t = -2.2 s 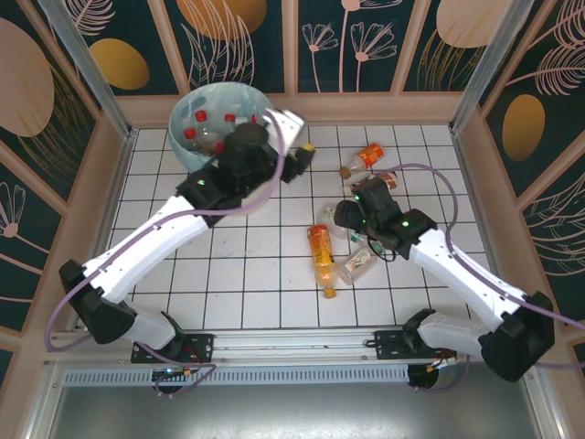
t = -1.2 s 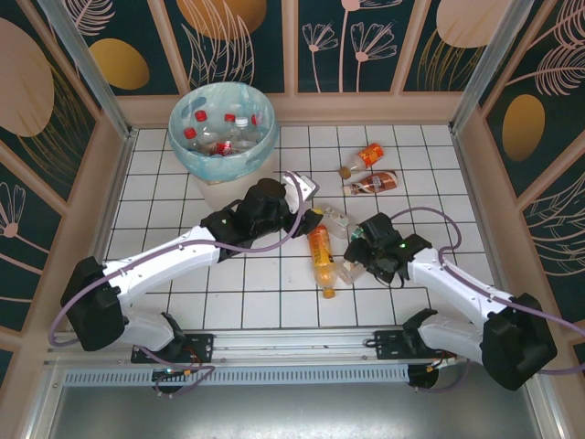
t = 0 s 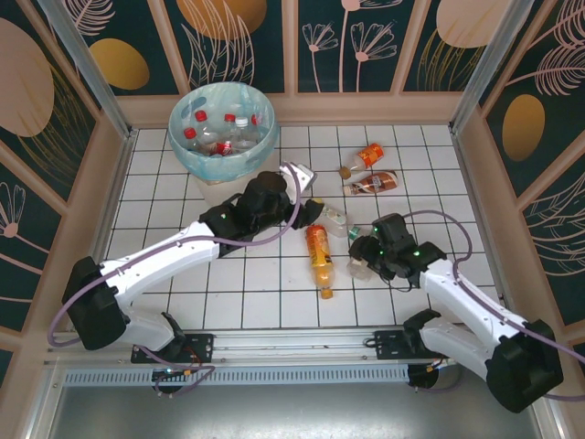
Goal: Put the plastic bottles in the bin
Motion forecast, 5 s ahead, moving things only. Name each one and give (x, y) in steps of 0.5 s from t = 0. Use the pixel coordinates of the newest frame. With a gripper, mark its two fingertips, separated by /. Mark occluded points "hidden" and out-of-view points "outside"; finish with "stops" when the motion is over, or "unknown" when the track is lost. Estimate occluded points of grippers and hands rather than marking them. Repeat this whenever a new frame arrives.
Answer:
clear bottle with beige label: (366, 256) (348, 235) (325, 221) (321, 226) (323, 223) (324, 221) (277, 155) (243, 112) (239, 125) (234, 136) (228, 140)
robot's left gripper: (300, 185)/(319, 200) (312, 134)/(337, 145) (332, 158)/(350, 164) (325, 169)/(343, 174) (322, 171)/(339, 177) (325, 177)/(335, 180) (312, 145)/(321, 148) (178, 52)/(193, 50) (210, 100)/(221, 99) (217, 103)/(235, 102) (209, 81)/(219, 81)
robot's right gripper: (355, 251)/(373, 263) (348, 223)/(365, 228) (315, 233)/(327, 227) (312, 234)/(325, 227) (313, 231)/(326, 224) (314, 228)/(326, 221) (316, 207)/(332, 199) (320, 203)/(338, 198) (319, 203)/(338, 198) (317, 205)/(336, 201) (313, 206)/(332, 202)

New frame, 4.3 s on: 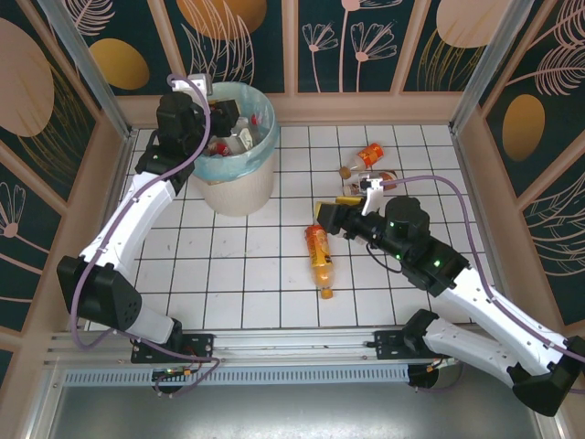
clear bottle with beige label: (236, 134) (230, 139) (224, 143) (222, 144) stops
tall orange drink bottle: (320, 259) (320, 259) (320, 259) (320, 259) (319, 259) (311, 246) (299, 225) (286, 203) (269, 172) (251, 141) (234, 114)
robot's left gripper: (219, 103)/(232, 102) (214, 86)/(231, 87) (221, 117)/(227, 117) (226, 129)/(233, 128) (193, 107)/(213, 107) (195, 147)/(216, 148) (217, 137)/(241, 147) (266, 167)/(273, 192) (275, 176)/(278, 192) (266, 155)/(274, 165) (194, 67)/(215, 66)
robot's right gripper: (318, 205)/(336, 200) (313, 206)/(332, 202) (315, 209)/(335, 207) (316, 230)/(339, 231) (312, 250)/(336, 251) (310, 265)/(329, 265) (287, 247)/(303, 241) (274, 221)/(287, 210) (264, 228)/(275, 215) (269, 218)/(291, 202) (321, 190)/(347, 188)

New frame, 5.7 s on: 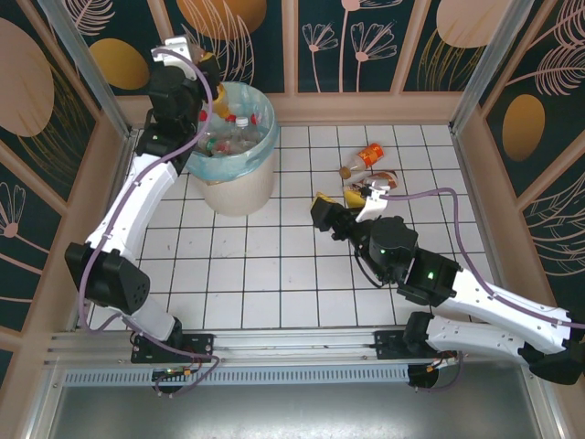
clear bottle with beige label: (218, 144) (218, 144) (224, 145) (229, 145) (230, 145) hidden hidden hidden hidden hidden hidden
tall orange drink bottle: (210, 86) (218, 106) (218, 112) (217, 117) (214, 123) (210, 129) (212, 132) (214, 135) stops
robot's left gripper: (183, 59)/(203, 56) (191, 80)/(218, 77) (181, 67)/(209, 64) (190, 91)/(206, 89) (185, 93)/(201, 90) (172, 102)/(192, 97) (173, 104)/(195, 100) (174, 128)/(192, 125) (181, 115)/(200, 112) (189, 105)/(207, 103) (227, 130)/(243, 134)
robot's right gripper: (318, 195)/(345, 193) (316, 199)/(341, 199) (312, 201)/(338, 201) (312, 201)/(337, 201) (309, 202)/(335, 203) (309, 203)/(335, 203) (306, 204)/(332, 205) (302, 206)/(328, 208) (303, 205)/(329, 207) (320, 205)/(350, 202) (326, 226)/(355, 217)

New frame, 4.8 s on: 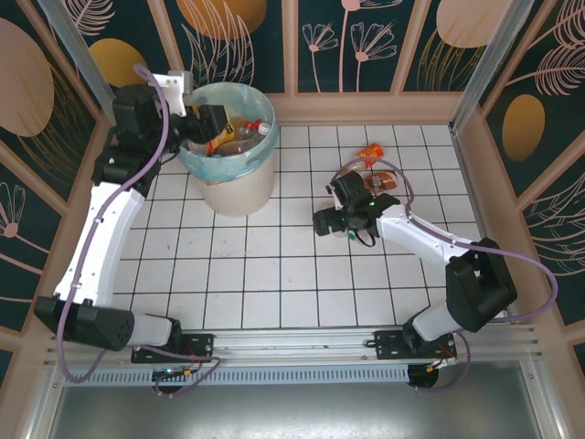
clear bottle with green neck band: (337, 222) (337, 222) (335, 216) (327, 201) (323, 190) (324, 196) (321, 190) (310, 172) (289, 140) (261, 100) (239, 101)
robot's left gripper: (207, 107)/(225, 108) (236, 142)/(251, 148) (236, 141)/(251, 148) (236, 122)/(254, 130) (241, 123)/(258, 130) (242, 123)/(259, 130) (258, 134)/(274, 137) (278, 145)/(292, 142) (290, 146)/(302, 143) (271, 105)/(284, 103) (205, 58)/(225, 54)
robot's right gripper: (321, 223)/(350, 215) (328, 235)/(356, 225) (331, 241)/(347, 235) (329, 212)/(339, 209) (329, 213)/(338, 210) (330, 220)/(338, 218) (329, 207)/(337, 205) (321, 187)/(329, 183) (305, 193)/(312, 188) (310, 185)/(335, 174) (330, 180)/(357, 172)

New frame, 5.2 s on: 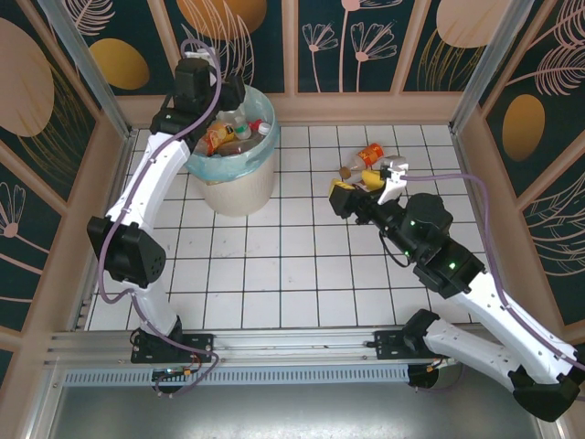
clear bottle with green neck band: (232, 112) (225, 123) (223, 130) stops
brown coffee bottle: (373, 184) (373, 184) (373, 184) (373, 184) hidden hidden (374, 185) (377, 192) (380, 199) (361, 194) (327, 185)
robot's left gripper: (214, 84)/(235, 82) (193, 84)/(223, 79) (201, 104)/(222, 100) (212, 104)/(231, 100) (197, 104)/(219, 101) (207, 112)/(228, 109) (241, 148)/(263, 160) (241, 173)/(262, 191) (237, 170)/(261, 188) (249, 147)/(273, 160) (279, 150)/(295, 161)
robot's right gripper: (334, 181)/(361, 174) (334, 185)/(362, 178) (332, 186)/(360, 180) (332, 185)/(360, 180) (327, 184)/(357, 181) (361, 167)/(390, 179) (372, 176)/(394, 195) (366, 175)/(384, 194) (373, 183)/(384, 196) (363, 186)/(376, 195) (313, 190)/(324, 185)

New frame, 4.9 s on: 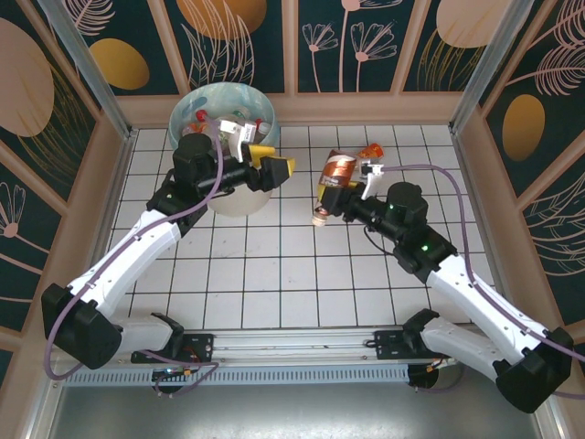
brown coffee bottle: (334, 185) (306, 187) (287, 193) (253, 123) (238, 95) (249, 120) (249, 118) (248, 118) (247, 123) (248, 122) (249, 117)
robot's left gripper: (275, 150)/(293, 160) (294, 162)/(300, 177) (295, 163)/(299, 175) (236, 78)/(255, 83) (237, 74)/(258, 78) (234, 87)/(256, 94) (212, 63)/(231, 64) (234, 86)/(249, 87) (217, 97)/(238, 98) (200, 110)/(220, 108) (201, 114)/(222, 112)
robot's right gripper: (321, 187)/(332, 184) (289, 192)/(297, 182) (275, 204)/(284, 190) (299, 178)/(323, 162) (305, 178)/(332, 165) (305, 180)/(332, 167) (301, 180)/(328, 167) (302, 179)/(329, 167) (296, 179)/(324, 167) (314, 156)/(343, 157) (323, 155)/(351, 160)

